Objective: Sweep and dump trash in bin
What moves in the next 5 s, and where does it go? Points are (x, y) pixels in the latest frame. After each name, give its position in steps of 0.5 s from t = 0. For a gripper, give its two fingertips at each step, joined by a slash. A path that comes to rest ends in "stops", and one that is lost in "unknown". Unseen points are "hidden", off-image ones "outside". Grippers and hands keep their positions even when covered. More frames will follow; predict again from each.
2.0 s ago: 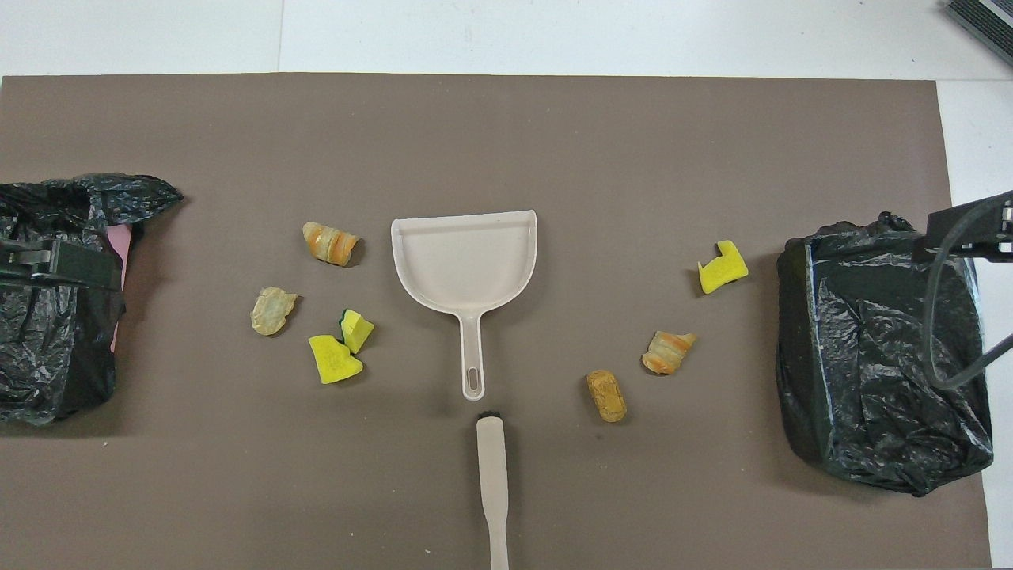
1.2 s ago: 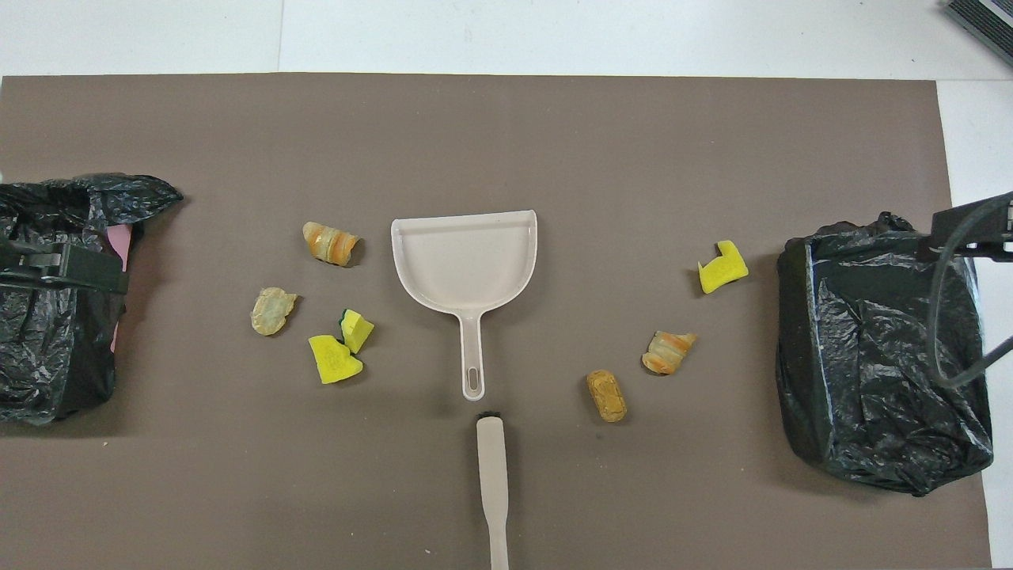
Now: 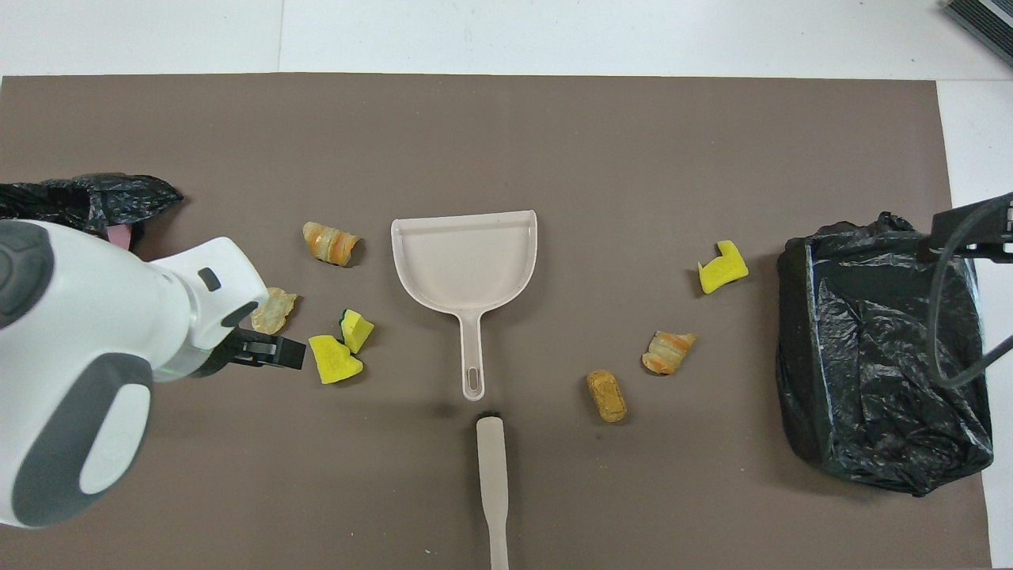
beige dustpan: (465, 275) (465, 275) (465, 275) (465, 275) (465, 275) (465, 275) (465, 275) (465, 274) (487, 249) (524, 250) (562, 254)
beige hand brush: (494, 503) (494, 503) (494, 503) (494, 503) (494, 503) (494, 503) (482, 498) (451, 484) (400, 464) (352, 424) (283, 369)
robot's left gripper: (293, 358)/(219, 348) (405, 414)/(334, 407) (485, 482)/(420, 476) (515, 533)/(453, 525) (526, 562)/(465, 552) (507, 558)/(480, 553) (497, 550)/(480, 550) (465, 529)/(448, 531) (416, 502)/(399, 505) (366, 466)/(347, 468) (291, 414)/(273, 415)
robot's right gripper: outside/(924, 252) (965, 265)/(871, 248) (767, 228)/(690, 221) (603, 248)/(536, 244) (511, 291)/(451, 292) (507, 316)/(449, 318) (507, 330)/(452, 334) (490, 344)/(472, 347) (518, 320)/(499, 325) (599, 290)/(587, 305) (643, 242)/(643, 261)

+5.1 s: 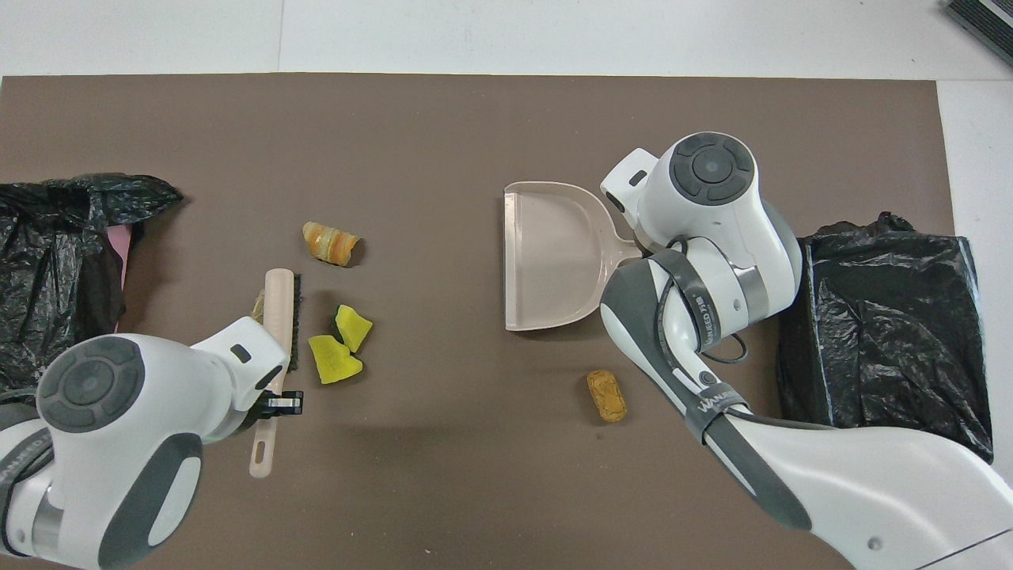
beige dustpan: (567, 255) (549, 271) stops
beige hand brush: (275, 363) (218, 325) (256, 359) (312, 378) (376, 355) (436, 329) (498, 312) (458, 291) (345, 261) (282, 252) (360, 285)
striped croissant piece: (331, 242) (331, 242) (331, 242) (331, 242) (331, 242) (331, 242) (331, 242) hidden hidden (344, 246) (401, 263)
pale pastry piece: (272, 310) (273, 311) (291, 315) (335, 327) (392, 305) (450, 280) (509, 263) (521, 261) stops
small yellow sponge piece: (353, 326) (353, 326) (353, 326) (369, 333) (429, 323) (485, 306) (540, 306) (551, 307) stops
large yellow sponge piece: (334, 361) (334, 361) (334, 361) (367, 370) (412, 352) (442, 334) hidden (503, 328) stops
robot's left gripper: (283, 408)/(264, 408) (214, 365)/(196, 364) (264, 395)/(246, 397) (332, 409)/(316, 415) (396, 387)/(381, 394) (462, 355)/(447, 362) (533, 342)/(518, 349) (498, 324)/(483, 332) (348, 293)/(331, 297) (270, 290)/(253, 291) (364, 321)/(348, 320)
robot's right gripper: (645, 241)/(645, 260) (624, 249)/(627, 267) (620, 254)/(623, 272) (621, 261)/(622, 280) stops

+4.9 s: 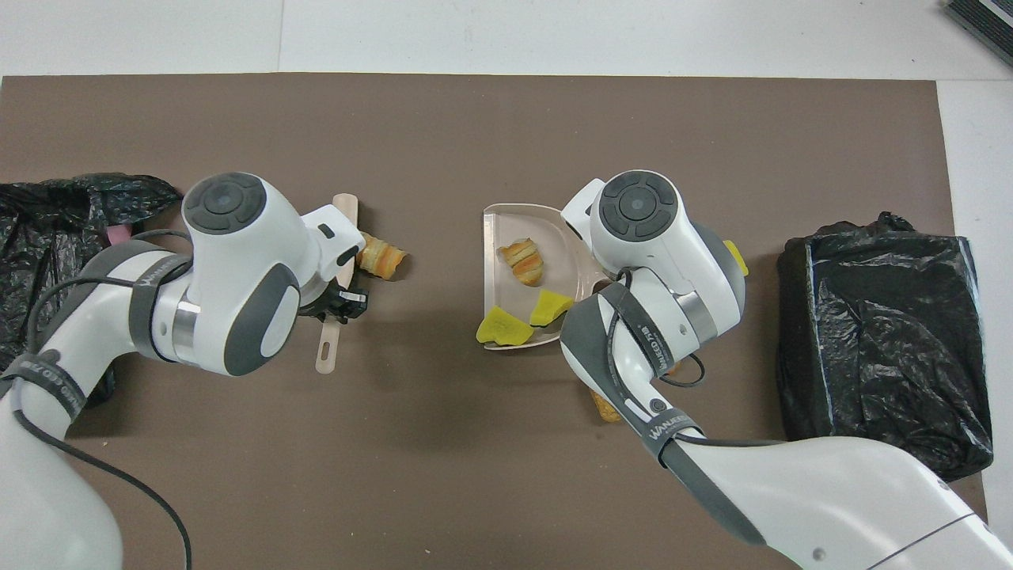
beige dustpan: (543, 275) (543, 275) (543, 275) (559, 239) (662, 238) (825, 268) (943, 327) (982, 350) (997, 337) (1003, 318) (951, 271)
beige hand brush: (337, 277) (446, 313) (481, 312) (440, 330) (426, 381) (443, 454) (451, 486) stops
striped croissant piece: (378, 255) (487, 294) (520, 292) (530, 250) (622, 248) (778, 280) (888, 336) (898, 374) (870, 389) (858, 392) (855, 391)
pale pastry piece: (521, 261) (522, 261) (538, 257) (559, 220) (657, 217) (811, 246) (923, 301) (923, 330) (874, 331) (863, 331) (863, 331)
small yellow sponge piece: (551, 307) (553, 304) (565, 284) (581, 250) (684, 252) (849, 283) (965, 337) (964, 357) (915, 345) (910, 335) hidden
large yellow sponge piece: (503, 328) (512, 329) (542, 323) (555, 288) (654, 292) (817, 329) (937, 386) (963, 407) (955, 397) (929, 381) (918, 375)
robot's left gripper: (340, 315)/(323, 314) (453, 354)/(437, 351) (508, 355)/(492, 355) (431, 347)/(414, 348) (443, 436)/(425, 437) (457, 512)/(440, 514) (477, 520)/(435, 526) (447, 407)/(385, 430) (385, 316)/(320, 330) (258, 269)/(190, 276) (174, 261)/(101, 268)
robot's right gripper: (622, 262)/(622, 280) (622, 262)/(622, 281) (623, 262)/(623, 281) (621, 251)/(618, 270) (729, 215)/(724, 235) (921, 250)/(919, 274) outside outside outside outside outside

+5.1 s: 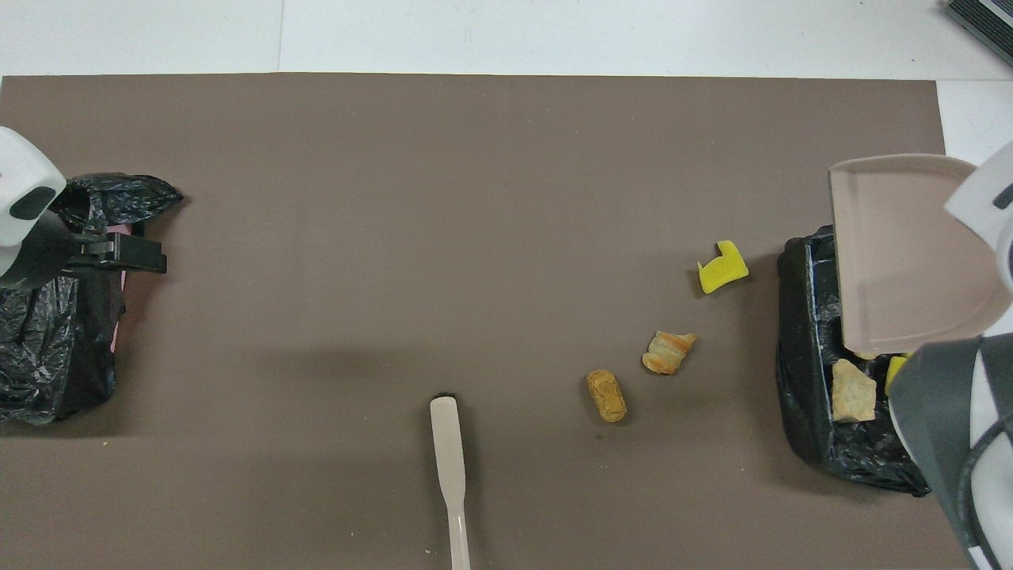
beige dustpan: (931, 255) (813, 177) (691, 132) (545, 131) (471, 150) (433, 175) (434, 208) (440, 214) stops
robot's left gripper: (158, 262)/(81, 267) (122, 276)/(36, 280) (121, 285)/(34, 289) (126, 287)/(39, 290) (133, 290)/(47, 293) (134, 290)/(48, 291) (135, 275)/(50, 275) (198, 258)/(119, 252) (299, 248)/(230, 237) (402, 249)/(338, 247) (473, 262)/(414, 272)
robot's right gripper: outside (928, 201)/(915, 228) (744, 215)/(721, 227) (570, 221)/(547, 222) (472, 233)/(452, 232) (439, 250)/(420, 249) (456, 279)/(437, 280) (513, 258)/(460, 259) (561, 352)/(482, 354) (549, 474)/(475, 482) (541, 497)/(474, 510)

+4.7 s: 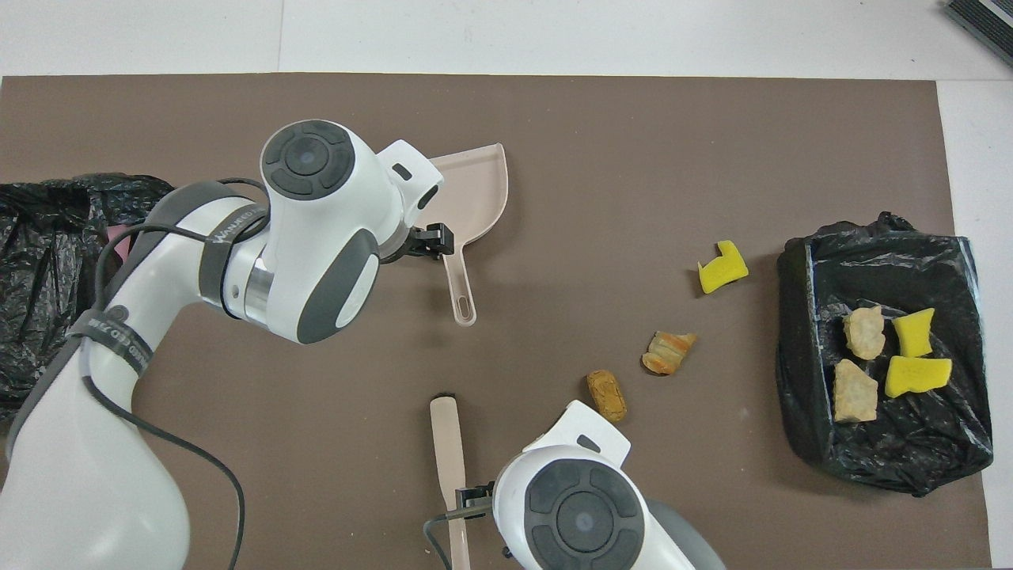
beige dustpan: (440, 214) (440, 214) (435, 209) (409, 175) (354, 158) (295, 162) (298, 232) (365, 308) (422, 341) (469, 366) (483, 388)
beige hand brush: (451, 486) (451, 486) (451, 486) (451, 486) (447, 482) (449, 476) (567, 446) (688, 367) (736, 323) (761, 294) (707, 321)
notched yellow sponge piece: (723, 269) (723, 269) (723, 269) (723, 269) (723, 269) (723, 269) (723, 269) (723, 269) (723, 269) (719, 270) (673, 285)
robot's left gripper: (431, 250)/(369, 252) (486, 269)/(429, 282) (475, 282)/(443, 289) (433, 250)/(413, 253) (334, 218)/(314, 214) (208, 224)/(195, 208) (177, 247)/(177, 226) (260, 319)/(261, 298) (333, 379)/(329, 359) (381, 399)/(377, 380) (395, 430)/(389, 410)
robot's right gripper: (558, 485)/(486, 494) (530, 507)/(465, 523) (495, 534)/(443, 548) (491, 535)/(448, 547) (473, 535)/(454, 541) (470, 531)/(452, 536) (585, 516)/(565, 515) (702, 419)/(682, 418) (762, 358)/(742, 359) (776, 334)/(758, 335) (722, 362)/(704, 363)

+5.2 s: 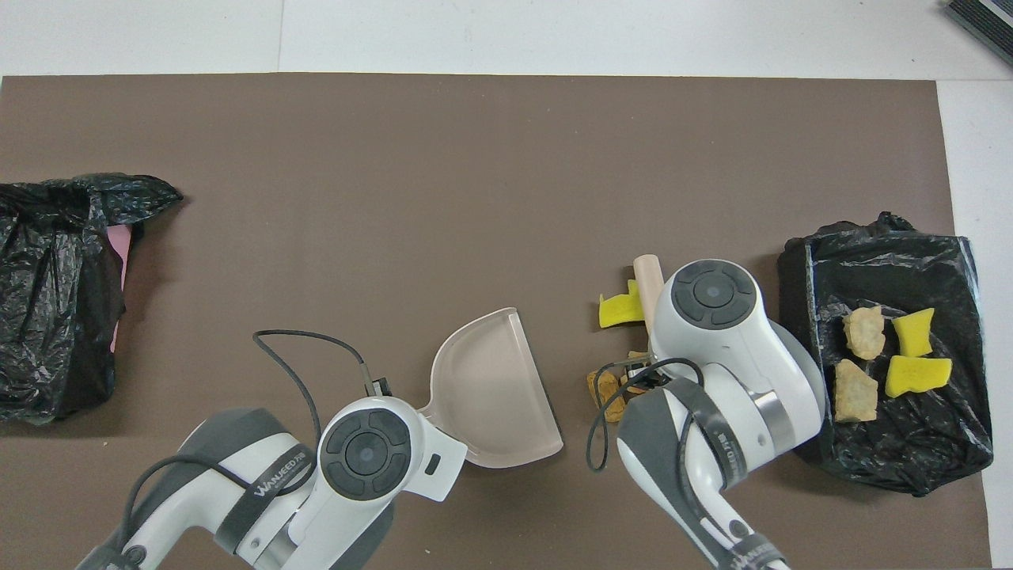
beige dustpan: (486, 396) (486, 396) (486, 396) (495, 419) (507, 429) (515, 414) (513, 366) (484, 319) (402, 283) (300, 274) (193, 282)
beige hand brush: (662, 340) (547, 403) (608, 395) (663, 435) (647, 457) (597, 461) (552, 448) (539, 436) (525, 441) (497, 479) (473, 530)
notched yellow sponge piece: (624, 306) (480, 386) (467, 393) (477, 414) (490, 425) (498, 412) (492, 366) (460, 319) (377, 283) (274, 273) (173, 280)
small croissant piece: (638, 374) (620, 400) hidden (619, 402) (599, 398) (558, 380) (520, 335) (493, 291) (414, 258) (318, 248) (220, 255)
brown nugget: (606, 396) hidden (581, 431) (581, 431) (577, 433) (557, 432) (511, 411) (479, 366) (396, 334) (289, 324) (185, 334)
robot's left gripper: (398, 436)/(392, 417) (398, 436)/(392, 416) (397, 433)/(391, 414) (400, 447)/(396, 426) (416, 471)/(411, 451) (434, 461)/(429, 441) (432, 412)/(426, 393) (393, 353)/(388, 332) (297, 306)/(294, 283) (180, 291)/(180, 268) (56, 300)/(57, 276)
robot's right gripper: (679, 381)/(662, 383) (573, 450)/(557, 456) (631, 451)/(612, 456) (681, 493)/(662, 493) (677, 520)/(659, 518) (610, 525)/(593, 528) (576, 509)/(558, 513) (563, 494)/(545, 499) (552, 492)/(534, 496) (512, 542)/(493, 545) outside

